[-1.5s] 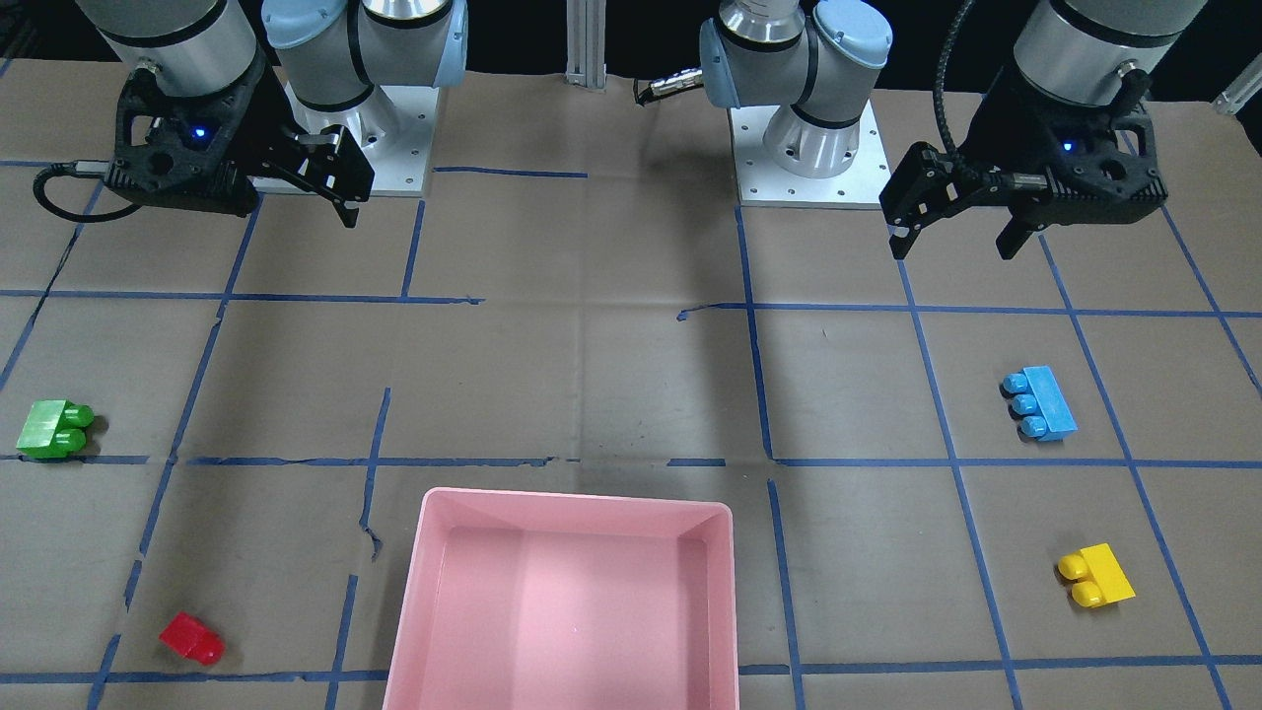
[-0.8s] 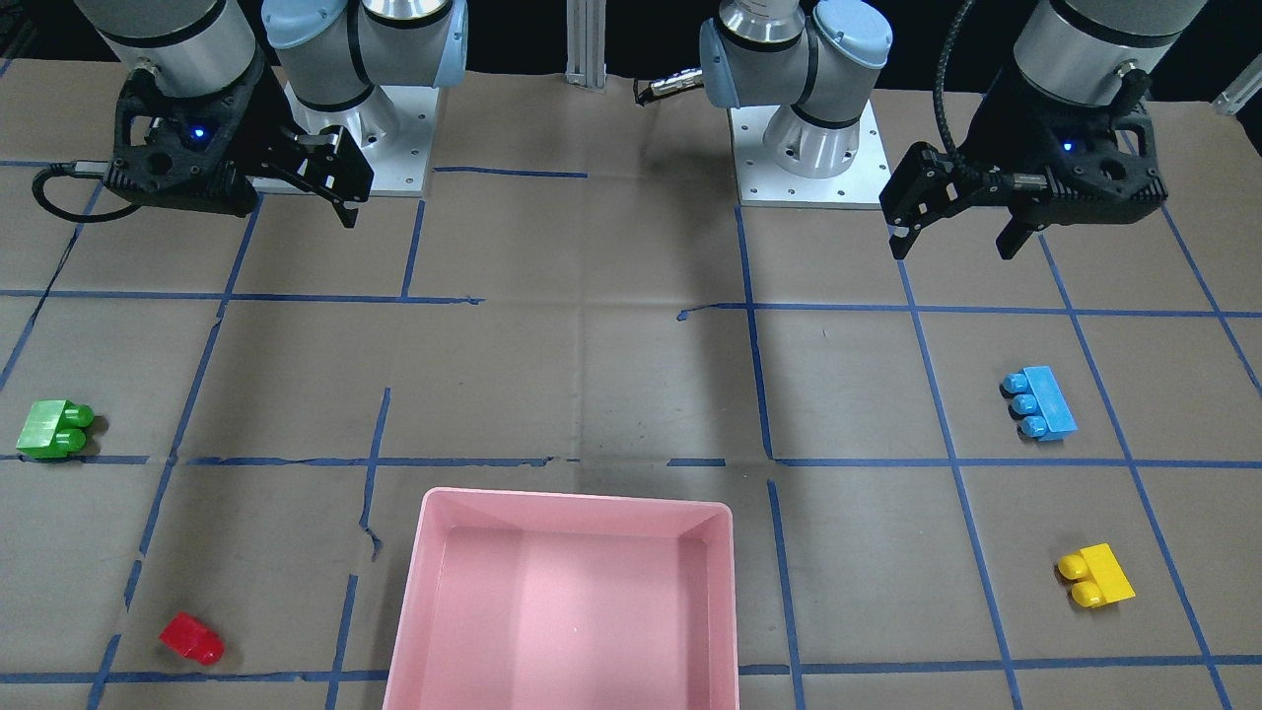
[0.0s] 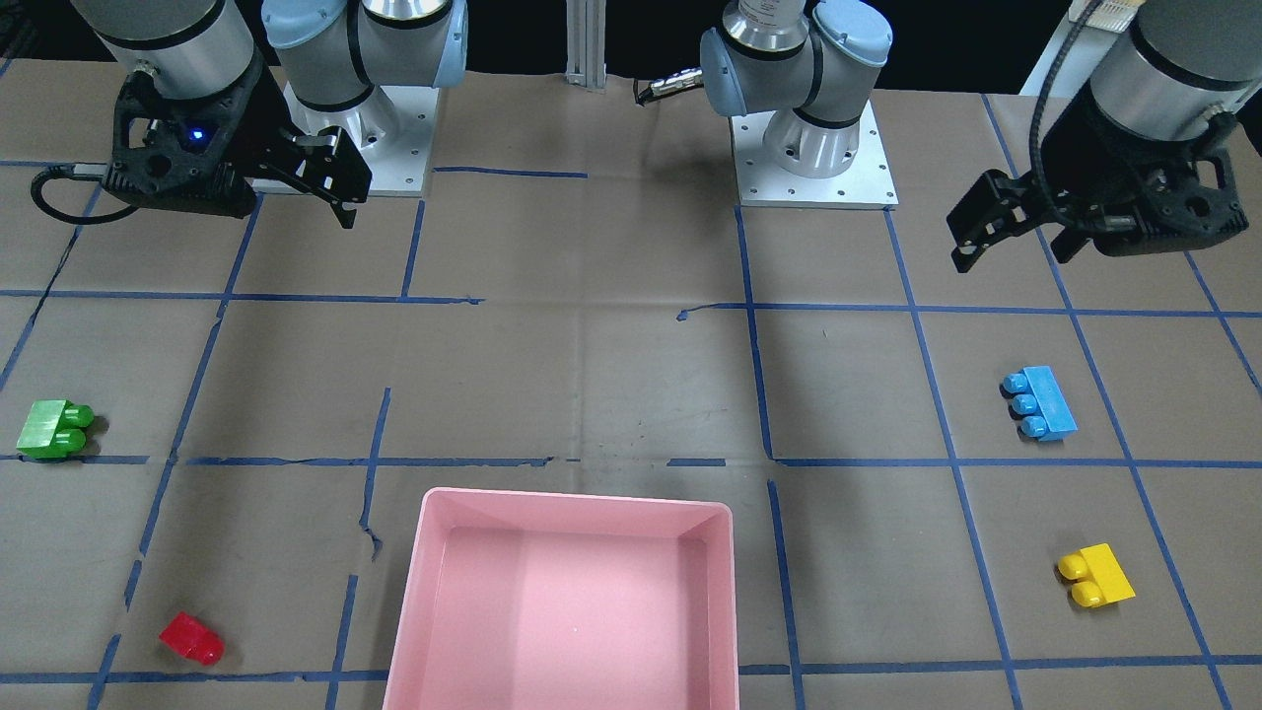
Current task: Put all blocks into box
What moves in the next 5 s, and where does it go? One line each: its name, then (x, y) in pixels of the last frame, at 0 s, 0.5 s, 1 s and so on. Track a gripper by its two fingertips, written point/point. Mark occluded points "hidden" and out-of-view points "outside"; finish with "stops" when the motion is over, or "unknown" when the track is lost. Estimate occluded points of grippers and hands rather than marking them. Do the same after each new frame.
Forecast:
blue block: (1039, 402) (1039, 402) (1039, 402) (1039, 402) (1039, 402) (1039, 402) (1039, 402) (943, 435) (847, 467) (756, 510) (675, 571)
green block: (55, 430) (55, 430) (55, 430) (55, 430) (55, 430) (55, 430) (55, 430) (55, 430) (55, 430) (48, 433) (26, 443)
robot's left gripper: (1101, 268)/(1013, 286) (1146, 325)/(1067, 334) (1136, 379)/(1070, 382) (1081, 397)/(1022, 398) (1062, 411)/(1005, 412) (1050, 412)/(1010, 413) (1046, 414)/(1005, 412) (1005, 457)/(954, 443) (888, 491)/(836, 460) (749, 545)/(704, 501) (642, 649)/(607, 597)
robot's right gripper: (336, 225)/(237, 219) (216, 236)/(112, 238) outside outside (16, 388)/outside (76, 400)/(0, 397) (84, 414)/(9, 413) (91, 418)/(18, 417) (90, 420)/(23, 419) (85, 431)/(37, 433) (70, 435)/(20, 437)

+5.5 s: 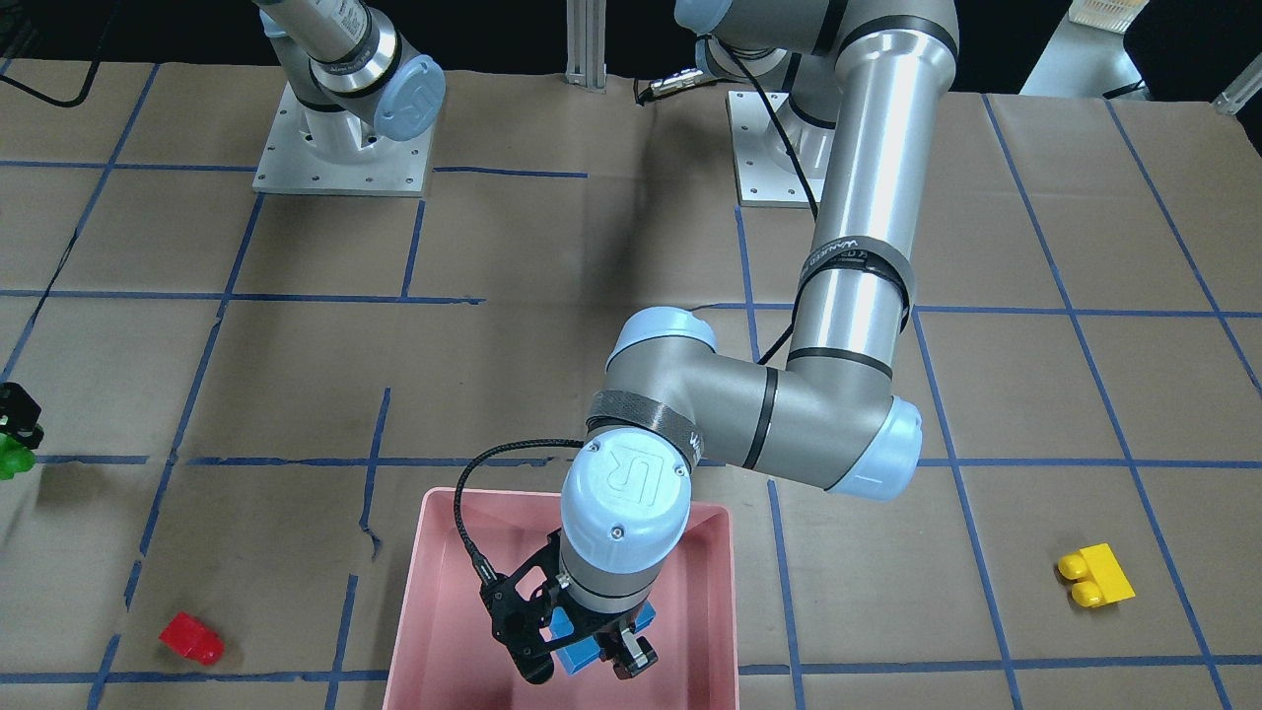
green block: (4, 454) (45, 471) (87, 489) (354, 513) (489, 546) (501, 582) (505, 589) (505, 581) stops
yellow block: (1096, 576) (1096, 576) (1096, 576) (1096, 576) (1096, 576) (1096, 576) (1099, 575) (1104, 573) (1108, 572) (1073, 566) (939, 599)
robot's left gripper: (605, 649)/(575, 597) (657, 624)/(613, 571) (890, 590)/(803, 538) (1102, 533)/(1010, 507) (1172, 538)/(1090, 527) (1160, 563)/(1092, 561) (1135, 584)/(1071, 589) (1112, 590)/(1052, 595) (1120, 587)/(1074, 590) (1087, 577)/(1041, 575) (908, 593)/(855, 574)
robot's right gripper: (13, 445)/outside (3, 457)/outside (170, 479)/(104, 480) (436, 490)/(374, 487) (547, 541)/(490, 541) (538, 574)/(472, 577) (494, 563)/(397, 564) (315, 560)/(207, 575) (235, 552)/(131, 594) (220, 578)/(131, 633) (243, 597)/(165, 651)

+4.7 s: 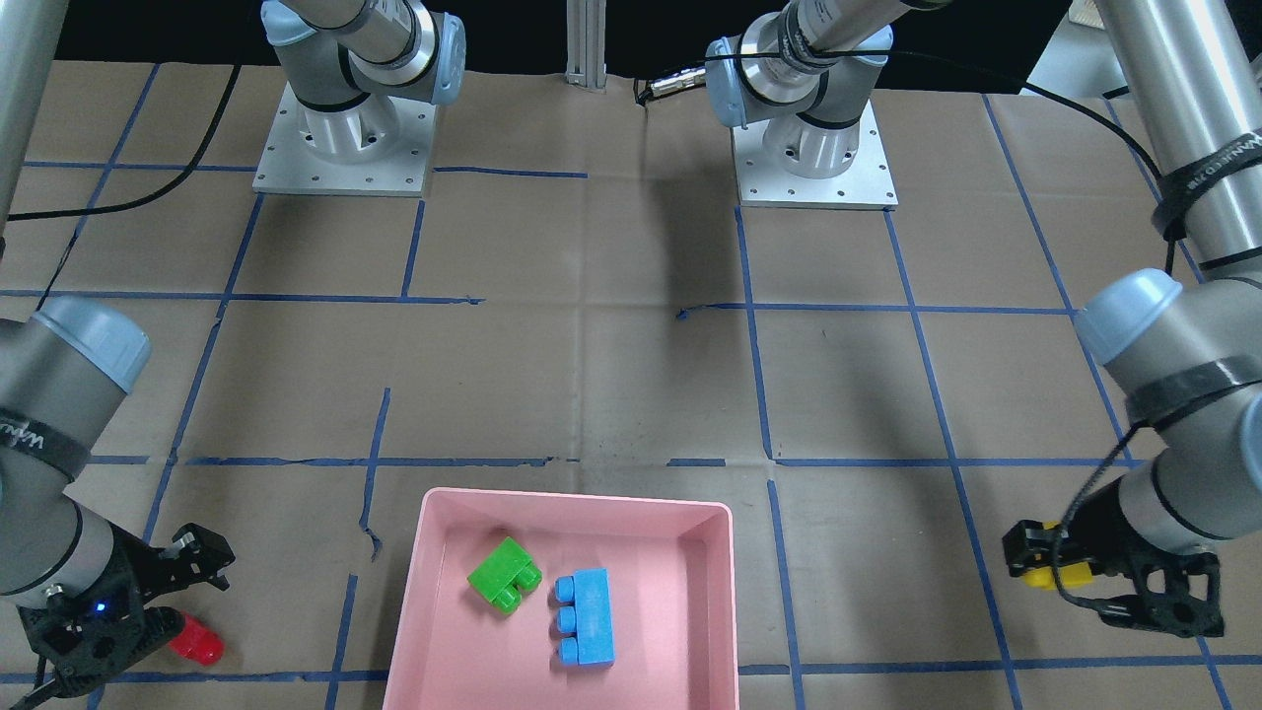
yellow block: (1061, 564) (878, 616) (696, 669) (635, 686) stops
red block: (191, 637) (190, 640) (190, 644) (247, 623) (333, 589) (419, 555) (465, 576) (490, 622) (516, 669) (524, 684) (524, 684)
robot's left gripper: (1040, 577)/(991, 570) (831, 602)/(780, 577) (640, 612)/(639, 611) (664, 580)/(629, 554) (772, 449)/(687, 399) (867, 307)/(770, 277) (902, 236)/(803, 218) (910, 198)/(812, 181) stops
robot's right gripper: (229, 586)/(144, 641) (246, 601)/(169, 653) (228, 619)/(188, 647) (180, 644)/(145, 665) (199, 590)/(159, 602) (402, 545)/(365, 547) (522, 553)/(490, 551) (543, 564)/(470, 560) (497, 500)/(405, 496) (379, 363)/(282, 361) (354, 244)/(257, 240)

